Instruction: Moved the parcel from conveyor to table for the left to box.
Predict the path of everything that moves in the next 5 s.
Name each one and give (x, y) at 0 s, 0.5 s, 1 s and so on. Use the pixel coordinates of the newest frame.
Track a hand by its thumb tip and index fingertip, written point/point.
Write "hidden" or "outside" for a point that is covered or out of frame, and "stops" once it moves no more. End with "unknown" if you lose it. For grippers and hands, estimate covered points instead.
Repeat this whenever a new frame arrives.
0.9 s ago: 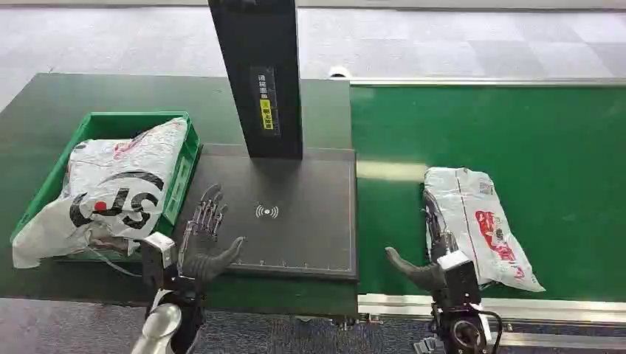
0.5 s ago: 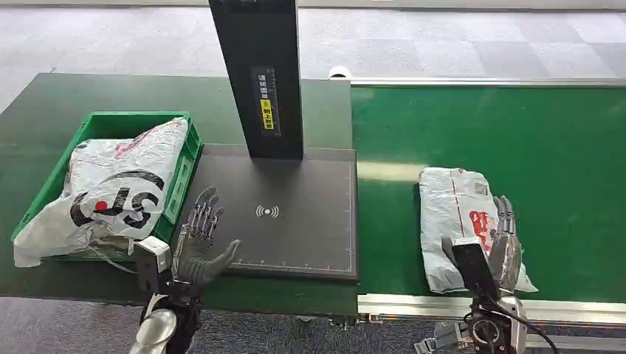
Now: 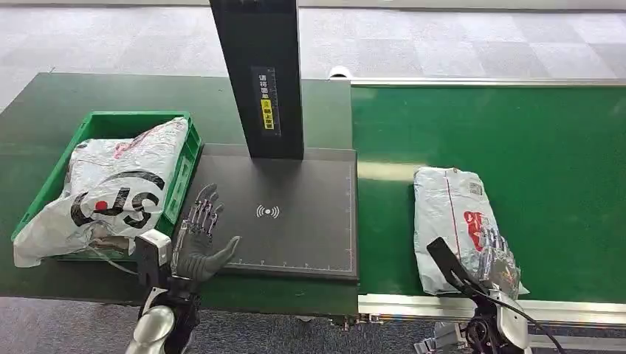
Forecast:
white parcel with red logo and stripe: (459, 232) (444, 229) (463, 197) (482, 166) (421, 169) (303, 209) (294, 217) (299, 212) stops
left robot hand: (239, 237)/(215, 185) (244, 230)/(218, 180) (241, 226)/(214, 176) (239, 222)/(211, 172) (245, 212)/(216, 162) (258, 202)/(229, 151) (259, 206)/(230, 157) (262, 220)/(236, 168) (279, 240)/(260, 176) (301, 247)/(297, 186) (322, 232)/(329, 195)
right robot hand: (453, 255)/(484, 222) (440, 257)/(447, 242) (455, 240)/(473, 221) (470, 223)/(499, 201) (420, 211)/(436, 185) (324, 224)/(308, 198) (326, 239)/(317, 202) (365, 231)/(373, 175) (398, 243)/(418, 196) (414, 249)/(442, 202) (408, 244)/(437, 190)

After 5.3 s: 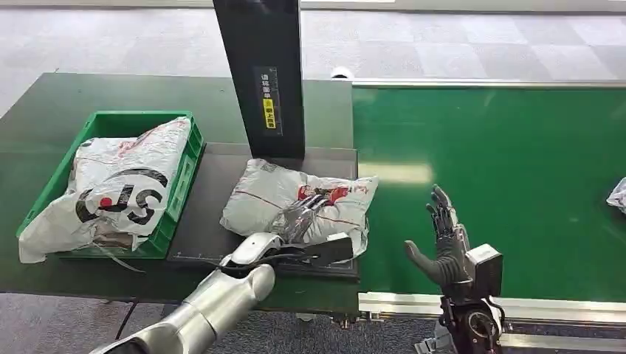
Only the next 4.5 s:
white parcel with red logo and stripe: (299, 208) (291, 204) (243, 156) (195, 107) (167, 82) (154, 80) (111, 114) (78, 150) (110, 152) (112, 143)
small white parcel with red print: (621, 199) (619, 201) (618, 204) (617, 207) (615, 210) (611, 211) (606, 212) (602, 214) (598, 216) (592, 216)
large white parcel with black SF logo: (110, 191) (110, 191) (110, 191) (110, 191) (110, 191) (110, 191) (107, 189) (107, 188) (123, 188) (128, 183)
left robot hand: (323, 221)/(327, 197) (305, 217)/(306, 201) (255, 183)/(254, 153) (206, 149)/(201, 105) (179, 129)/(176, 81) (172, 116)/(165, 70) (142, 121)/(129, 90) (119, 132)/(99, 120) (137, 137)/(105, 132) (125, 105)/(82, 75)
right robot hand: (407, 242)/(436, 185) (408, 243)/(439, 189) (416, 249)/(448, 196) (425, 255)/(456, 203) (431, 259)/(463, 207) (431, 260)/(463, 208) (432, 261)/(465, 211) (434, 261)/(468, 214) stops

